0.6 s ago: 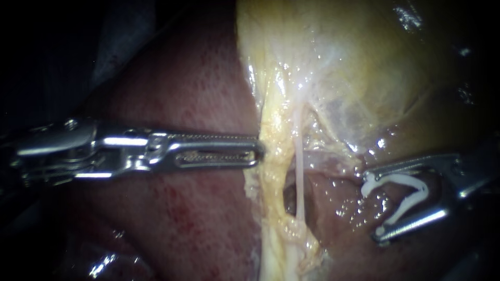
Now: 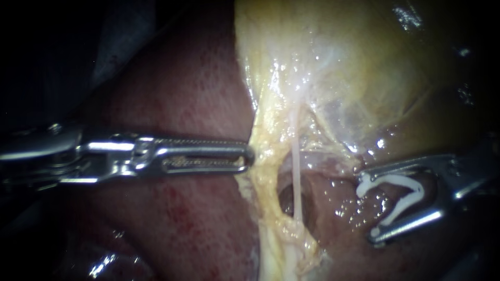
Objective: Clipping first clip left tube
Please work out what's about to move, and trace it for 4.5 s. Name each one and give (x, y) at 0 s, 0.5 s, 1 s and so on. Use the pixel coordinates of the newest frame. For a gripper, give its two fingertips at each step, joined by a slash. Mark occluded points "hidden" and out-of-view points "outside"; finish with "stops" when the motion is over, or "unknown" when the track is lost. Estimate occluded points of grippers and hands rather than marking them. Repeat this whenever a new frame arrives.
white surgical clip: (391, 201) (355, 208) (319, 216) (310, 214) (287, 221) (276, 229) (269, 233) (264, 235) (261, 240) (260, 245)
yellowish duct: (267, 183) (265, 186) (262, 189) (263, 189) (263, 189) (261, 189) (260, 189) stops
left gripper: (252, 151)/(249, 160) (252, 159)/(248, 168) (251, 167)/(248, 176) stops
right gripper: (359, 176)/(370, 240) (326, 185)/(332, 247) (293, 194)/(295, 254) (282, 190)/(283, 247) (261, 198)/(262, 254) (248, 210)/(253, 264) (242, 217)/(245, 266) (239, 219)/(239, 266) (237, 234)/(238, 265) (236, 248)/(237, 263)

